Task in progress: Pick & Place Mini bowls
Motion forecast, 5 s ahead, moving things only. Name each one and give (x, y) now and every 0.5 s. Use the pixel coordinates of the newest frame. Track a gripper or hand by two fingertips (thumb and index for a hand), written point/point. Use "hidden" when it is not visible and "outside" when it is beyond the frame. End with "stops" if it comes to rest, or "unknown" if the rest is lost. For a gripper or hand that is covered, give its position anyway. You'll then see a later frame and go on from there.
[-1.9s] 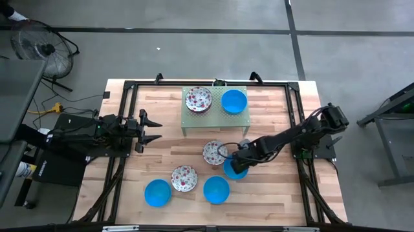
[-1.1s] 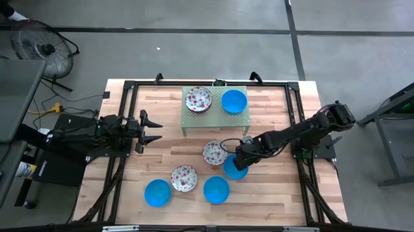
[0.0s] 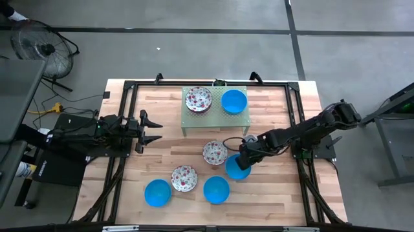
blue mini bowl: (238, 167) (242, 158) (246, 146) (251, 127) (252, 117) (244, 104) (236, 96) stops
human hand: outside outside outside outside outside outside (264, 231)/(278, 227) (262, 231)/(277, 229) (260, 231)/(273, 229) stops
robot's right gripper: (247, 162)/(247, 162) (251, 158)/(251, 158) (253, 142)/(253, 142) (260, 121)/(260, 121) (260, 112)/(260, 112) (252, 97)/(252, 97) (243, 90)/(243, 90) (244, 92)/(244, 92) stops

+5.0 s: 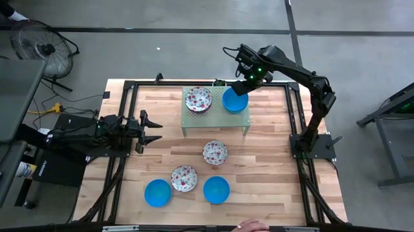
robot's right gripper: (244, 94)/(246, 93) (245, 93)/(249, 91) (247, 93)/(247, 93) (242, 92)/(242, 92) (240, 95)/(240, 95) (238, 94)/(238, 94) (247, 112)/(247, 112) (240, 141)/(240, 141) (232, 158)/(233, 158) (224, 158)/(229, 157) (223, 156)/(228, 154)

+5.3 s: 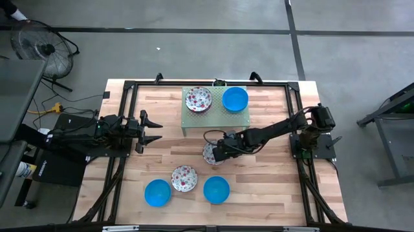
white floral mini bowl: (215, 153) (215, 156) (215, 159) (215, 153) (212, 129) (210, 107) (208, 95) (205, 90) (202, 91) (201, 95) (201, 96)
robot's right gripper: (223, 155)/(227, 154) (225, 154)/(225, 154) (224, 156)/(224, 155) (224, 153)/(224, 153) (224, 125)/(224, 125) (215, 100)/(215, 100) (217, 86)/(218, 86) (211, 88)/(211, 88) (209, 93)/(209, 93) stops

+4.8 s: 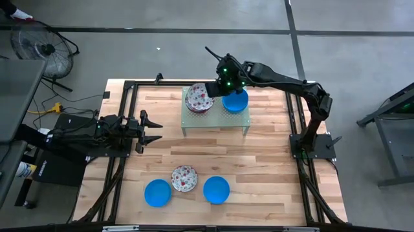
robot's right gripper: (211, 95)/(211, 95) (210, 93)/(211, 93) (210, 92)/(211, 92) (210, 93)/(210, 93) (210, 93)/(211, 93) (209, 93)/(212, 92) (205, 92)/(208, 92) (207, 90)/(209, 88) (214, 95)/(216, 92) (231, 111)/(231, 107) (235, 120)/(235, 115)

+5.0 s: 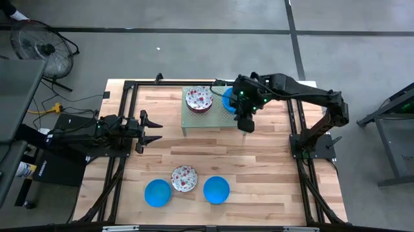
blue mini bowl: (216, 190) (216, 190) (216, 190) (216, 190) (216, 190) (219, 191) (221, 191) (231, 164) (239, 131) (240, 106) (237, 93)
robot's right gripper: (235, 120)/(235, 115) (235, 139)/(237, 134) (243, 156)/(245, 152) (232, 172)/(236, 169) (225, 180)/(228, 176) (224, 183)/(227, 179) (226, 181)/(226, 181) (235, 165)/(235, 165) (246, 124)/(246, 124) (249, 97)/(249, 97) (244, 88)/(244, 88)

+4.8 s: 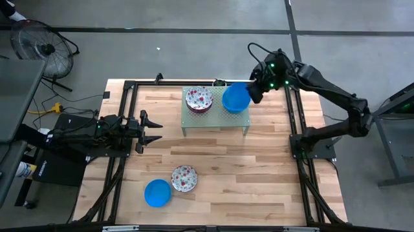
blue mini bowl: (238, 95) (236, 91) (234, 86) (233, 82) (234, 81) (235, 86) (236, 89) (237, 93) (239, 94) (237, 96) (236, 97)
human hand: outside outside (275, 231)/(290, 231) (275, 231)/(292, 228) (276, 231)/(290, 225) (283, 229)/(285, 218) (276, 230)/(285, 223) (270, 231)/(284, 227) (269, 231)/(279, 225) (268, 231)/(274, 224) (269, 231)/(273, 224)
robot's right gripper: (245, 89)/(245, 89) (243, 88)/(243, 88) (243, 84)/(243, 84) (243, 80)/(243, 80) (244, 80)/(244, 80) (245, 84)/(245, 84) (243, 85)/(243, 85) (247, 90)/(247, 90) (248, 90)/(248, 90) (247, 92)/(247, 92) (246, 94)/(247, 94)

